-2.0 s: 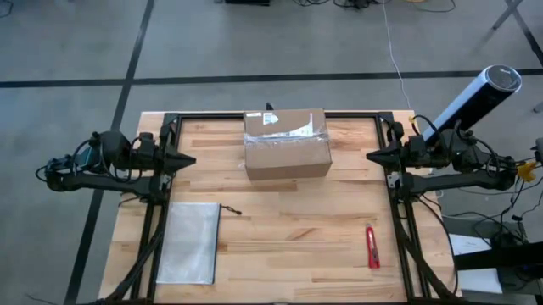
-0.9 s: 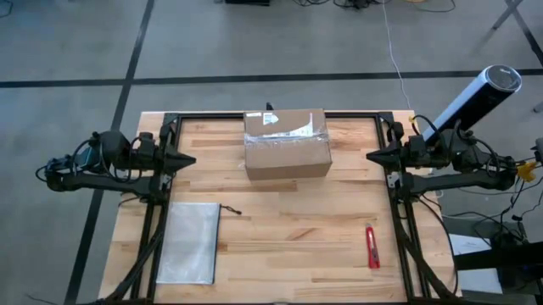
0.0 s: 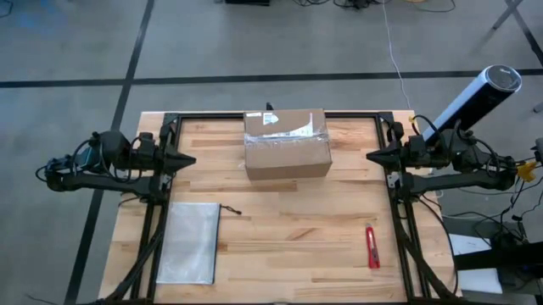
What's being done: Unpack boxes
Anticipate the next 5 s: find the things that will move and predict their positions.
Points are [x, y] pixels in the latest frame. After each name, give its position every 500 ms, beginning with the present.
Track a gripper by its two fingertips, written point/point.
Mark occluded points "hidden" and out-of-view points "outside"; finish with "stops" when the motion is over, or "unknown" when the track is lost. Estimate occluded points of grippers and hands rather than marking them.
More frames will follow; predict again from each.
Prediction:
robot's right gripper: [362, 158]/[362, 158] [362, 158]/[362, 158] [362, 158]/[362, 158] [362, 158]/[362, 158] [362, 158]/[362, 158] [362, 157]/[362, 157] [362, 157]/[362, 157] [358, 158]/[358, 158] [333, 168]/[333, 168] [323, 183]/[323, 183] [336, 199]/[336, 199]

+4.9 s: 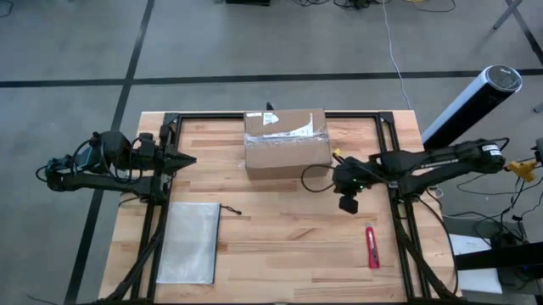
red box cutter: [372, 247] [372, 247] [372, 247] [372, 249] [377, 253] [377, 250] [360, 234] [335, 218] [328, 218] stops
robot's right gripper: [333, 196]/[333, 196] [356, 212]/[356, 212] [367, 238]/[372, 228] [367, 252]/[375, 239] [366, 251]/[371, 240] [365, 245]/[367, 240] [345, 230]/[346, 226] [319, 215]/[320, 210] [314, 209]/[315, 207] [304, 203]/[304, 199] [291, 173]/[292, 167]

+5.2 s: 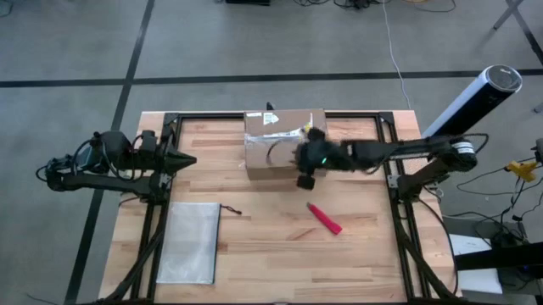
taped cardboard box: [288, 144] [288, 144] [288, 144] [288, 144] [288, 144] [287, 145] [284, 149] [281, 150] [279, 150] [277, 151] [269, 162]
robot's right gripper: [289, 158]/[291, 152] [299, 124]/[301, 120] [301, 123]/[304, 118] [301, 121]/[305, 116] [299, 124]/[303, 119] [300, 136]/[304, 130] [294, 152]/[297, 146] [294, 131]/[298, 124] [305, 116]/[309, 110] [297, 125]/[301, 119] [290, 136]/[293, 130]

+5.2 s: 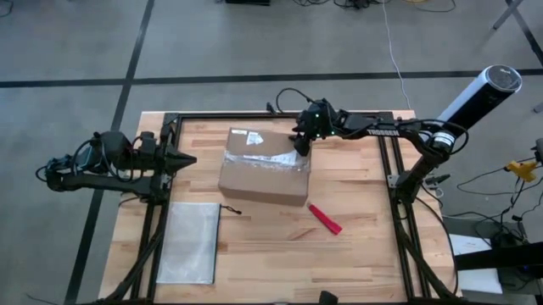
taped cardboard box: [266, 166] [264, 167] [264, 168] [264, 170] [262, 179] [260, 184] stops
robot's left gripper: [198, 160]/[198, 160] [198, 160]/[198, 160] [198, 160]/[198, 160] [198, 160]/[198, 160] [198, 160]/[198, 160] [200, 160]/[200, 160] [202, 162]/[202, 163] [208, 167]/[208, 168] stops
robot's right gripper: [288, 140]/[291, 134] [279, 131]/[282, 124] [263, 128]/[266, 121] [260, 146]/[262, 138] [263, 162]/[264, 154] [262, 163]/[262, 154] [275, 173]/[274, 164] [301, 189]/[302, 181] [320, 205]/[322, 198] [322, 215]/[325, 206] [318, 223]/[321, 212]

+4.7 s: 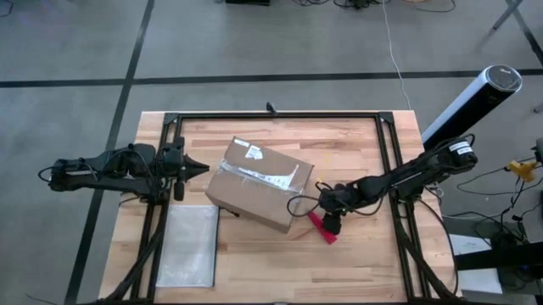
red box cutter: [321, 227] [322, 226] [326, 222] [327, 220] [329, 219] [330, 217] [319, 216] [294, 191] [283, 169] [275, 160] [268, 154]
robot's left gripper: [210, 168]/[210, 169] [210, 168]/[210, 168] [210, 167]/[210, 167] [210, 166]/[210, 167] [210, 166]/[210, 167] [210, 164]/[211, 164] [210, 161]/[210, 162] [219, 161]/[219, 162] [231, 165]/[231, 166] [241, 163]/[241, 164] [252, 164]/[252, 165]
robot's right gripper: [321, 219]/[324, 210] [320, 226]/[324, 215] [322, 227]/[326, 217] [326, 223]/[327, 219] [327, 221]/[328, 220] [324, 219]/[324, 218] [310, 218]/[310, 217] [287, 193]/[287, 191] [274, 170]/[274, 168] [273, 152]/[273, 151] [261, 155]/[261, 154]

